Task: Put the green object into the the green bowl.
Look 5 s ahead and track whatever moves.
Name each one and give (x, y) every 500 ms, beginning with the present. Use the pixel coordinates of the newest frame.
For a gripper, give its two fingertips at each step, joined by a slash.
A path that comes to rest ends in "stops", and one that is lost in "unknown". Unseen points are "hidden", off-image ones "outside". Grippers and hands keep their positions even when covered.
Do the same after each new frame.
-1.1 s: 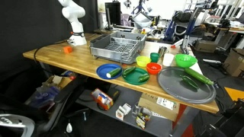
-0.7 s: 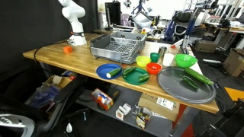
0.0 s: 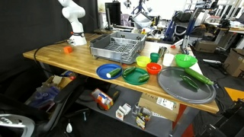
robot gripper: outside (190, 13)/(209, 17) (192, 16)/(208, 20) (187, 34)/(198, 37) (185, 42)/(194, 45) (186, 47)/(196, 50) (187, 58)/(196, 60) (187, 68)/(197, 70) (186, 76)/(195, 76) (185, 80)/(192, 78) (185, 80)/(190, 78)

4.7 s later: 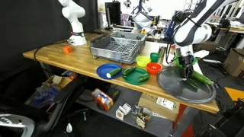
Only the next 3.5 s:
small dark green cucumber: (190, 82) (190, 82) (189, 80) (187, 64) (185, 50) (188, 48) (187, 51) (185, 56)
robot gripper: (184, 80)/(191, 78) (185, 79)/(189, 78) (185, 77)/(189, 76) (183, 62)/(187, 60) (182, 48)/(185, 47) (186, 46)/(189, 46) (185, 50)/(189, 50) (183, 55)/(187, 54)

